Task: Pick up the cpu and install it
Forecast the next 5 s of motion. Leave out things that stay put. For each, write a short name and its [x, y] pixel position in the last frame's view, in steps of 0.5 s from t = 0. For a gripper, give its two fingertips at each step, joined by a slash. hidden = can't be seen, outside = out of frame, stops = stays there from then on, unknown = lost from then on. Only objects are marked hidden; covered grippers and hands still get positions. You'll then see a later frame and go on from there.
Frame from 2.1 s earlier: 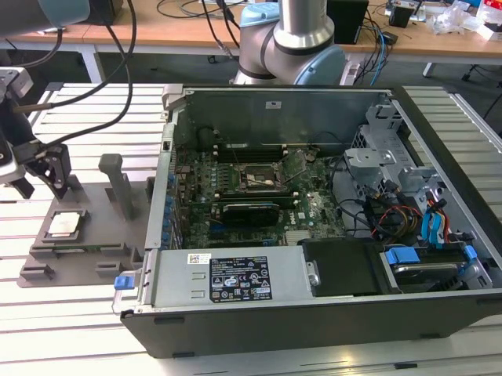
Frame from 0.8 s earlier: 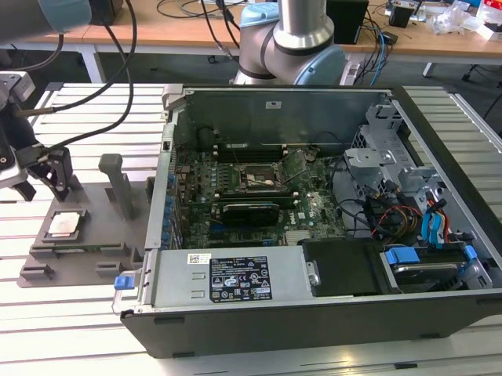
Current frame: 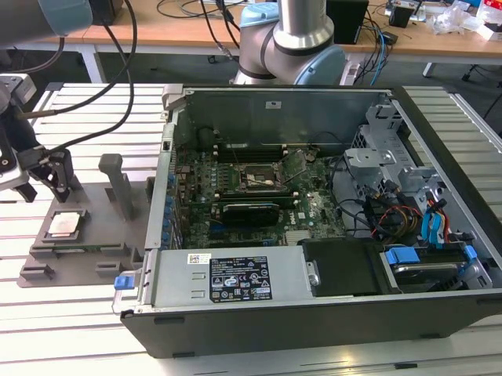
gripper: [67, 200]/[38, 200] [68, 200]/[39, 200] [68, 201]/[39, 201] [71, 205]/[42, 205] [77, 213]/[48, 213] [81, 214]/[52, 216] [82, 217]/[53, 219] [82, 221]/[54, 223] stops

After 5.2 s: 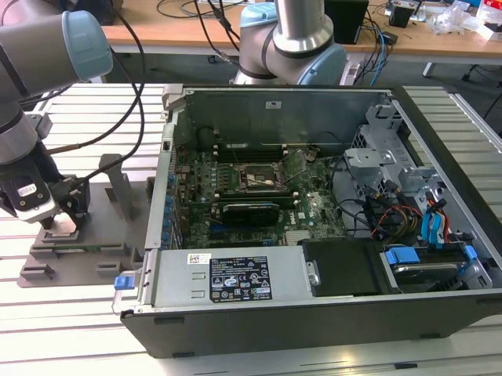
silver square CPU: [64, 223] [64, 223] [64, 223] [64, 223] [64, 223] [64, 223] [63, 222] [63, 220] [61, 218] [60, 216] [57, 213]
gripper: [84, 224]/[56, 227] [84, 225]/[56, 227] [84, 225]/[56, 227] [84, 225]/[57, 227] [84, 225]/[57, 227] [84, 225]/[57, 227] [83, 224]/[56, 226] [82, 223]/[55, 224] [80, 220]/[53, 222] [79, 218]/[52, 220] [77, 214]/[49, 216]

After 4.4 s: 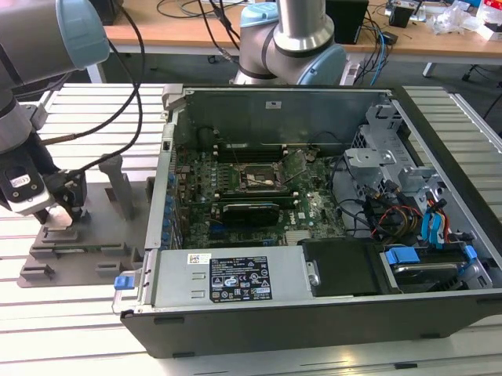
silver square CPU: [60, 217] [57, 214] [55, 212] [53, 210] [51, 206] [48, 203] [46, 201] [43, 198] [41, 196] [39, 193] [37, 189]
gripper: [79, 218]/[52, 220] [77, 215]/[49, 217] [76, 213]/[47, 215] [75, 211]/[46, 213] [72, 207]/[43, 209] [70, 204]/[41, 206] [68, 200]/[38, 202] [66, 198]/[36, 200] [65, 195]/[34, 197] [63, 193]/[32, 195] [61, 190]/[30, 192]

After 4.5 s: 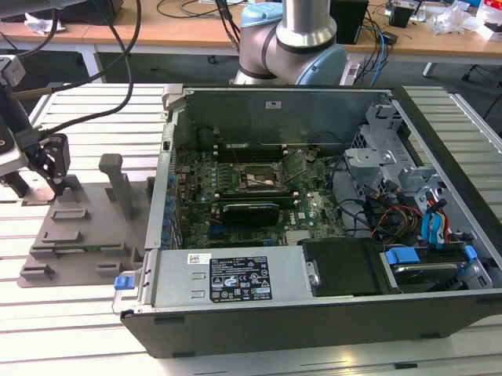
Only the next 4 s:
silver square CPU: [39, 193] [37, 189] [34, 186] [32, 182] [29, 179] [27, 175] [24, 171] [22, 167] [20, 164]
gripper: [63, 193]/[32, 195] [61, 190]/[30, 192] [59, 186]/[27, 188] [57, 183]/[25, 185] [54, 179]/[22, 181] [52, 175]/[19, 177] [50, 172]/[16, 174] [47, 168]/[14, 170] [46, 165]/[11, 167]

